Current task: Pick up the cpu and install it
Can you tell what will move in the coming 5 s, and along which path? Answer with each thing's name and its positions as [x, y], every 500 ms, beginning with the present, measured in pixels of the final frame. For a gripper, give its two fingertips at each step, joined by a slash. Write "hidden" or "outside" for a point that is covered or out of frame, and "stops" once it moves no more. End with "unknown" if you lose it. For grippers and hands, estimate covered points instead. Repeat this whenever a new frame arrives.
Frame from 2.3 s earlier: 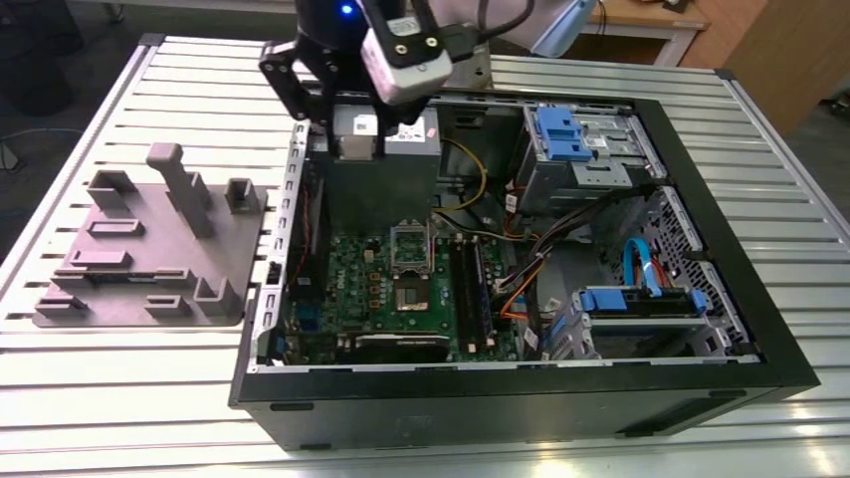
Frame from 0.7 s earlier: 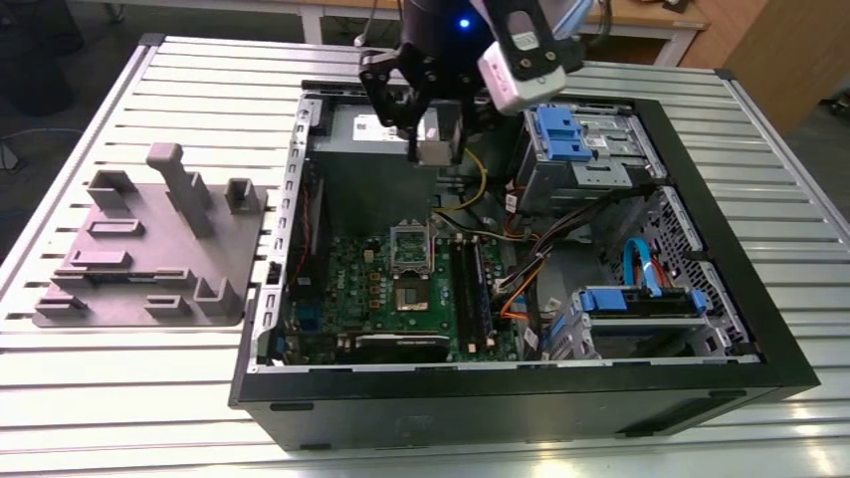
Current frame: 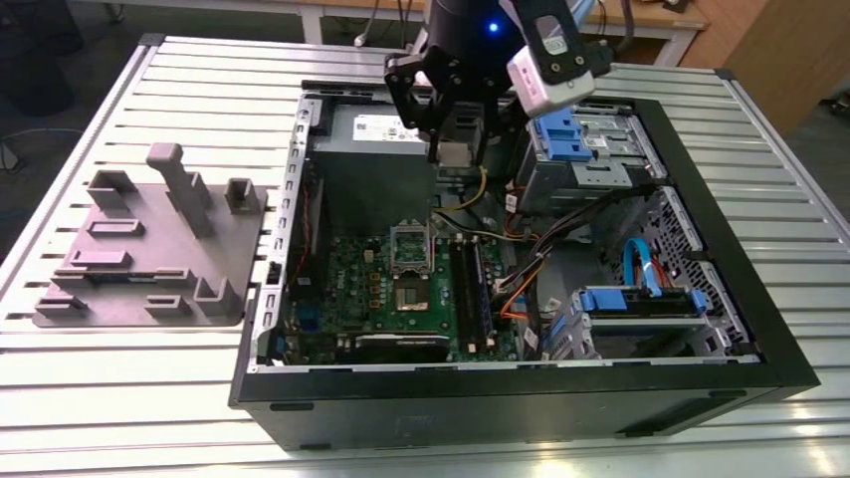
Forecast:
silver square CPU: [454, 154] [454, 155] [454, 156] [454, 158] [454, 160] [454, 161] [454, 162] [453, 165] [453, 169] [453, 175] [453, 180]
gripper: [475, 163]/[436, 162] [475, 164]/[436, 163] [475, 165]/[436, 164] [475, 167]/[436, 166] [475, 168]/[436, 167] [475, 169]/[436, 168] [474, 170]/[436, 169] [474, 173]/[435, 172] [473, 177]/[435, 176] [473, 183]/[435, 182] [474, 190]/[435, 189]

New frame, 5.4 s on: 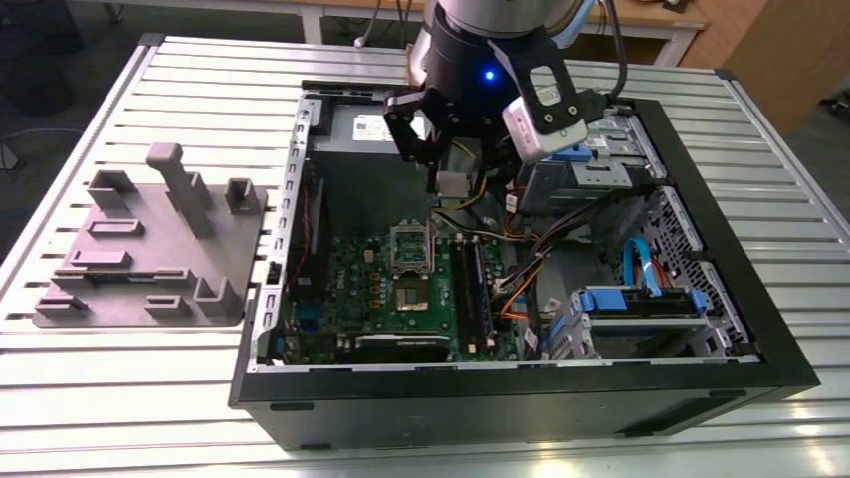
silver square CPU: [453, 185] [453, 187] [452, 189] [452, 192] [452, 194] [452, 196] [452, 197] [452, 197] [451, 200] [449, 205] [447, 210]
gripper: [474, 192]/[435, 191] [473, 193]/[435, 193] [473, 196]/[435, 195] [473, 199]/[435, 198] [473, 203]/[435, 202] [473, 204]/[435, 203] [473, 205]/[435, 204] [473, 207]/[435, 206] stops

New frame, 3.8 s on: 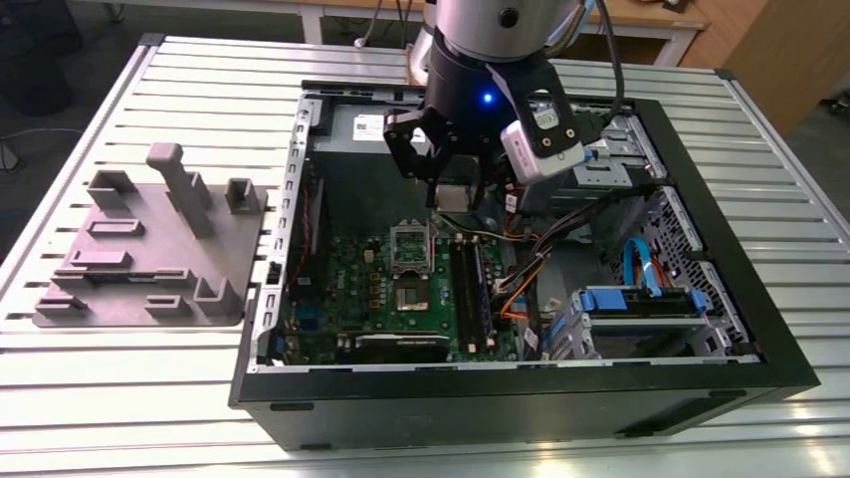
silver square CPU: [452, 198] [450, 203] [448, 208] [446, 214] [444, 219] [439, 228] [435, 236] [430, 244] [427, 250] [426, 254] [425, 257]
gripper: [473, 207]/[435, 206] [473, 207]/[435, 206] [471, 208]/[433, 207] [468, 220]/[431, 219] [465, 227]/[428, 227] [462, 232]/[426, 234] [459, 246]/[422, 247] [453, 252]/[416, 253] [449, 257]/[413, 258] [448, 262]/[412, 263] [447, 265]/[412, 265]

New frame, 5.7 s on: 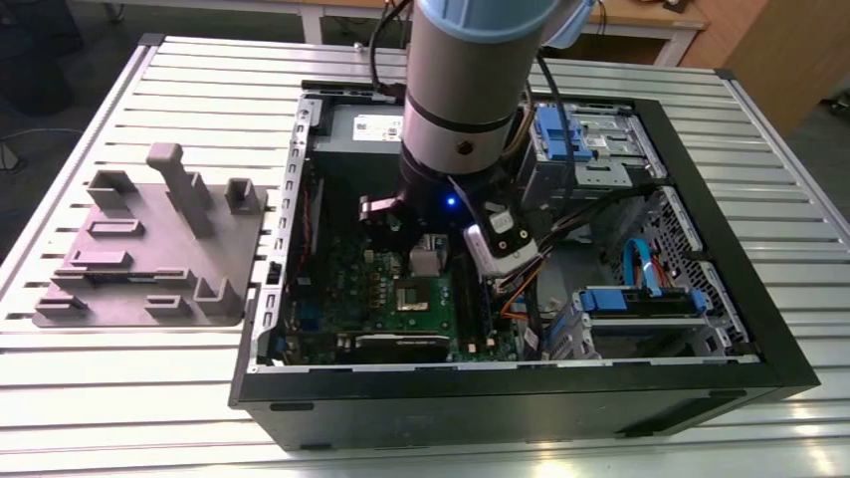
silver square CPU: [425, 263] [423, 267] [421, 272] [418, 277] [416, 283] [414, 287] stops
gripper: [446, 270]/[411, 271] [445, 274]/[411, 275] [442, 280]/[408, 280] [440, 286]/[407, 286] [439, 291]/[406, 291] [435, 295]/[402, 295] stops

